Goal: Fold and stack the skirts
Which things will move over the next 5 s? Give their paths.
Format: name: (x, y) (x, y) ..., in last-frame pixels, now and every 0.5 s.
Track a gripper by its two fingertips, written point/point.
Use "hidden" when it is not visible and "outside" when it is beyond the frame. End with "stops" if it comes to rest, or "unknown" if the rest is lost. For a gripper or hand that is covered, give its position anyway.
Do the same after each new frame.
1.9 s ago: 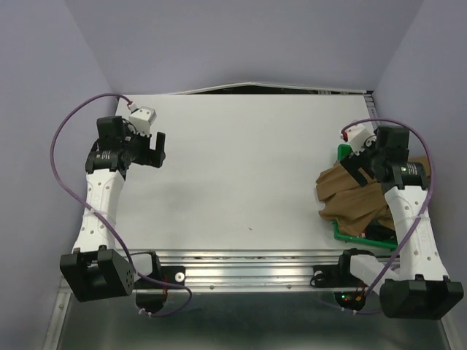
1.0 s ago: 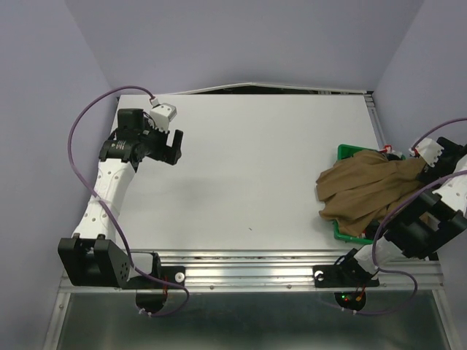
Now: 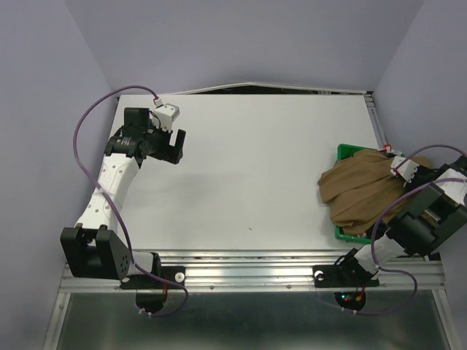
brown pleated skirt: (369, 191) (383, 180) (354, 149) (285, 185) (256, 198) (255, 198) stops
robot's left gripper: (160, 146)/(182, 155) (161, 146)/(183, 155) (152, 127)/(176, 134) (141, 133)/(164, 138) (150, 158)/(170, 165) (174, 161)/(189, 173) (191, 174)/(202, 183) (203, 175)/(213, 184) (209, 180)/(210, 181) (207, 181)/(207, 181) (201, 173)/(201, 173)
robot's right gripper: (412, 178)/(412, 178) (422, 137)/(422, 137) (348, 94)/(348, 94) (246, 158)/(246, 158) (248, 194)/(237, 181) (227, 139)/(235, 112) (230, 147)/(242, 137) (228, 158)/(234, 153) (234, 154)/(234, 154) (229, 154)/(237, 148) (234, 151)/(234, 151)

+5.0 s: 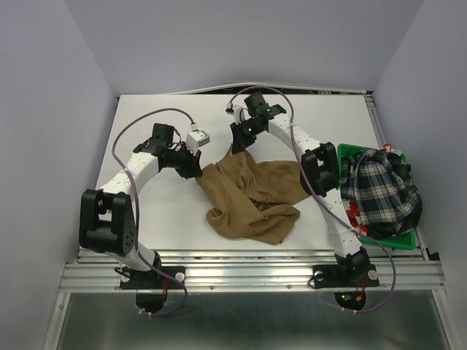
brown pleated skirt: (253, 195) (228, 122) (228, 149) (240, 159) (242, 159) stops
robot's left gripper: (201, 173)/(201, 173) (174, 98)/(174, 98) (178, 155)/(178, 155) (182, 139)/(190, 157) (201, 145)/(214, 155) (221, 141)/(235, 148) (227, 144)/(235, 147) (214, 129)/(217, 130) (229, 142)/(246, 151) (223, 148)/(236, 153) (211, 114)/(211, 114)
robot's right gripper: (234, 151)/(234, 151) (252, 64)/(252, 64) (253, 117)/(253, 117) (274, 118)/(274, 118) (275, 129)/(275, 129) (276, 133)/(276, 133) (277, 133)/(277, 133) (284, 126)/(284, 126) (281, 126)/(281, 126) (282, 126)/(282, 126) (286, 108)/(286, 108)

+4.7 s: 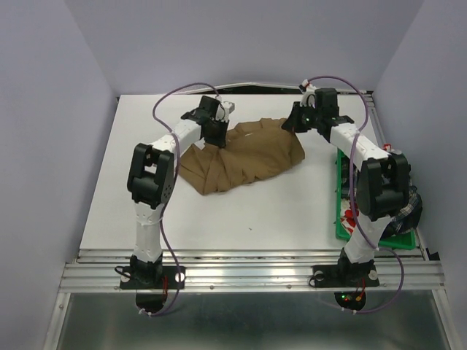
brown pleated skirt: (242, 155) (245, 162) (248, 168) (244, 179) (246, 175) (246, 175) (235, 176) (224, 178) (218, 180) (218, 183) (224, 191)
robot's left gripper: (224, 145)/(224, 145) (201, 94)/(201, 94) (177, 116)/(177, 116) (176, 115)/(196, 121) (164, 116)/(187, 121) (189, 163)/(191, 164) (191, 149)/(191, 149) (183, 122)/(193, 126) (195, 163)/(203, 169) (198, 164)/(199, 165) (207, 179)/(212, 185)
robot's right gripper: (284, 126)/(284, 126) (286, 87)/(286, 87) (299, 88)/(299, 88) (278, 102)/(288, 101) (286, 104)/(301, 102) (290, 147)/(292, 146) (273, 189)/(274, 189) (251, 151)/(254, 150) (274, 164)/(279, 162) (281, 199)/(281, 199) (275, 151)/(277, 150)

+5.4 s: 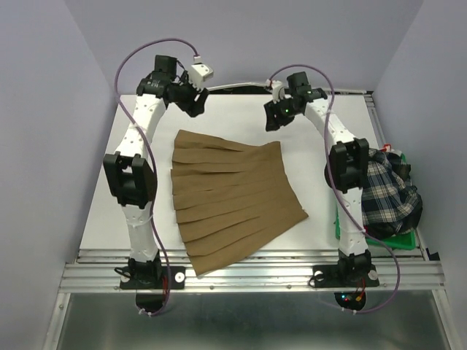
brown pleated skirt: (228, 198) (228, 198) (228, 198) (227, 198) (226, 196) (225, 177) (232, 147) (244, 166) (245, 166) (244, 166) (237, 164)
robot's left gripper: (194, 102)/(205, 112) (189, 129)/(201, 139) (194, 138)/(195, 139) (193, 138)/(193, 138) (190, 137)/(190, 137) (183, 112)/(183, 112) (179, 106)/(179, 106) (231, 180)/(231, 180) (237, 170)/(247, 186) (221, 181)/(228, 188) (201, 168)/(204, 170)
robot's right gripper: (266, 130)/(274, 125) (267, 150)/(274, 145) (267, 146)/(273, 140) (267, 143)/(275, 136) (271, 146)/(271, 146) (270, 121)/(270, 121) (277, 105)/(277, 105) (287, 123)/(287, 123) (289, 133)/(304, 121) (279, 130)/(287, 125) (282, 170)/(286, 167)

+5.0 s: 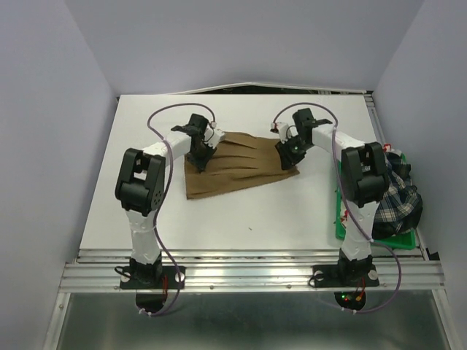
brown pleated skirt: (237, 164) (217, 171) (217, 171) (225, 174) (237, 161) (242, 155) (242, 155) (242, 155) stops
robot's left gripper: (201, 168)/(204, 170) (189, 129)/(200, 137) (188, 173)/(198, 179) (193, 183)/(194, 183) (197, 151)/(200, 151) (212, 162)/(213, 162) (220, 165)/(220, 165) (219, 164)/(219, 164) (216, 163)/(216, 163) (197, 152)/(208, 152) (241, 179)/(248, 199)
robot's right gripper: (282, 170)/(286, 167) (254, 166)/(258, 162) (254, 182)/(259, 177) (252, 205)/(257, 201) (254, 178)/(262, 175) (228, 147)/(238, 144) (224, 162)/(232, 159) (225, 164)/(225, 164) (219, 167)/(221, 167) (248, 148)/(257, 147) (252, 193)/(255, 193)

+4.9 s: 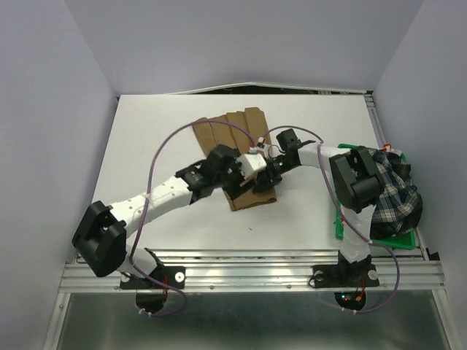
brown pleated skirt: (239, 155) (238, 155) (239, 153) (239, 168) (241, 176) (238, 189) (238, 196) (238, 198) (241, 205) stops
robot's left gripper: (233, 169)/(244, 187) (246, 195)/(249, 213) (250, 196)/(250, 196) (247, 212)/(247, 212) (251, 214)/(251, 214) (251, 189)/(251, 189) (245, 220)/(245, 220) (245, 232)/(245, 232) (249, 197)/(249, 197) (244, 182)/(244, 182) (241, 176)/(242, 181)
robot's right gripper: (253, 191)/(256, 190) (252, 192)/(254, 193) (252, 191)/(254, 191) (237, 149)/(243, 148) (216, 175)/(220, 175) (220, 204)/(223, 203) (212, 178)/(217, 174) (223, 157)/(228, 153) (226, 178)/(227, 177) (226, 183)/(227, 182) (225, 183)/(227, 182)

